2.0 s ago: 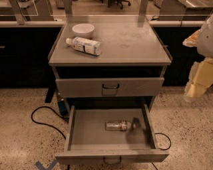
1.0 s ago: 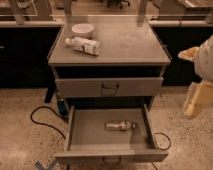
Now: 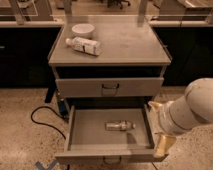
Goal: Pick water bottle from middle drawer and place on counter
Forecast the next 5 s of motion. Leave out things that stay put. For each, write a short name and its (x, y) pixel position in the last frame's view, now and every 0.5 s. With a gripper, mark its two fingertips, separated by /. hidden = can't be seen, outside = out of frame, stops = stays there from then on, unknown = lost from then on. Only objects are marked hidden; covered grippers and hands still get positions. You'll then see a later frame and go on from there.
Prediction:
robot gripper: (149, 103)/(157, 156) (148, 101)/(155, 152) (147, 93)/(149, 139) (147, 81)/(145, 123) (140, 84)/(134, 124) (130, 88)/(121, 126) (123, 90)/(115, 127) (123, 90)/(117, 129) (126, 89)/(121, 129) (128, 89)/(123, 129) (131, 91)/(127, 129)

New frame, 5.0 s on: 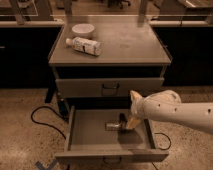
robot gripper: (131, 91)/(127, 129) (131, 96)/(127, 132) (132, 108)/(126, 141) (131, 112)/(126, 145) (124, 114)/(121, 146) (118, 116)/(116, 147) (115, 115)/(113, 144) (117, 110)/(114, 137) (116, 108)/(113, 132) (116, 111)/(113, 128) (115, 113)/(113, 124)

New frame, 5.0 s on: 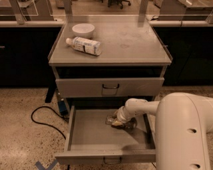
clear water bottle: (120, 123) (120, 122) (120, 118) (120, 112) (120, 109) (114, 105) (111, 99) (112, 98) (114, 97) (115, 92) (117, 86)
robot gripper: (115, 113)/(113, 124) (115, 113)/(113, 124) (115, 109)/(113, 120) (114, 104)/(112, 114) (114, 100)/(112, 112) (108, 96)/(106, 108) (104, 90)/(103, 102) (105, 90)/(104, 103) (106, 90)/(106, 103) (107, 85)/(107, 98) (109, 80)/(109, 93)

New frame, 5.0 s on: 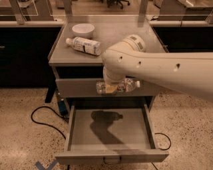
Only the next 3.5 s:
clear water bottle: (117, 86) (114, 66) (116, 53) (126, 51) (147, 47) stops
robot gripper: (109, 80)/(109, 93) (104, 62)/(106, 74) (106, 48)/(109, 61) (117, 47)/(118, 59) (137, 42)/(137, 53) (141, 40)/(140, 51) stops

